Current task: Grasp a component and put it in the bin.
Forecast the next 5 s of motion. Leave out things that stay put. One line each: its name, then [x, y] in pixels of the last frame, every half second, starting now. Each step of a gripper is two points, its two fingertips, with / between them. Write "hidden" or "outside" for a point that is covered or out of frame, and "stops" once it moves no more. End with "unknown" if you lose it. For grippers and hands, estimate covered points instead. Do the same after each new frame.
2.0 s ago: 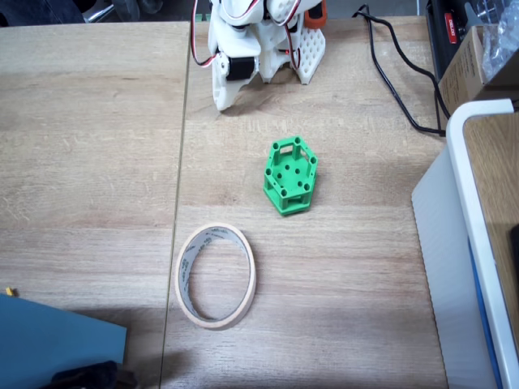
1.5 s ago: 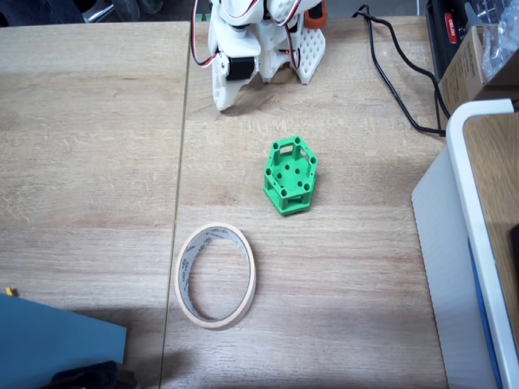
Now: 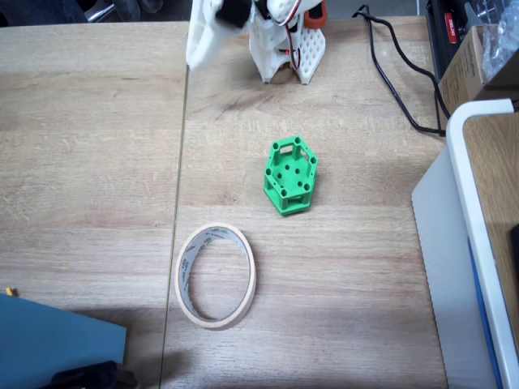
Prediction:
green hexagonal plastic component: [290, 176] [290, 176] [290, 176] [290, 176] [290, 176] [290, 176] [289, 180] [283, 177] [256, 185] [229, 194] [202, 203]
gripper: [189, 86]/[189, 86] [219, 105]/[219, 105] [241, 140]/[242, 137] [265, 155]/[268, 141] [276, 158]/[277, 143] [275, 159]/[276, 144] [266, 190]/[268, 176] [268, 184]/[268, 181] [264, 185]/[265, 182] [251, 189]/[252, 186] [183, 207]/[186, 204]

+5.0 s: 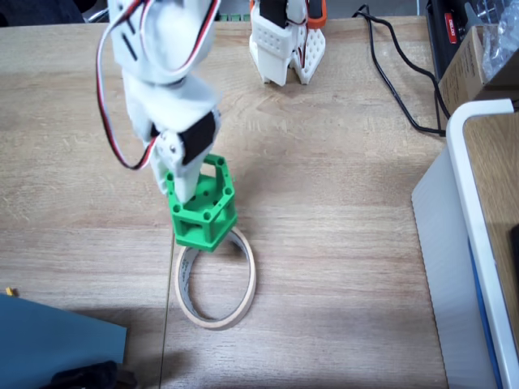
green hexagonal plastic component: [202, 203] [208, 230] [215, 257] [220, 265] [224, 261] [207, 258] [199, 261] [205, 267] [216, 276] stops
gripper: [183, 207]/[186, 204] [185, 217]/[187, 214] [183, 254]/[185, 251] [204, 260]/[206, 257] [210, 253]/[211, 251] [202, 250]/[203, 247] [178, 242]/[186, 233] [178, 242]/[190, 228] [232, 240]/[238, 225] [241, 235]/[247, 221] [257, 203]/[261, 192]

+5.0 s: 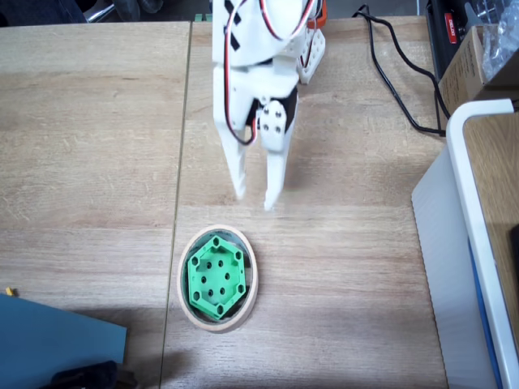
gripper: [257, 203]/[261, 192] [208, 162]/[208, 162] [166, 119]/[166, 119] [165, 116]/[165, 116] [177, 130]/[178, 130] [209, 121]/[209, 121] [214, 119]/[214, 119] stops

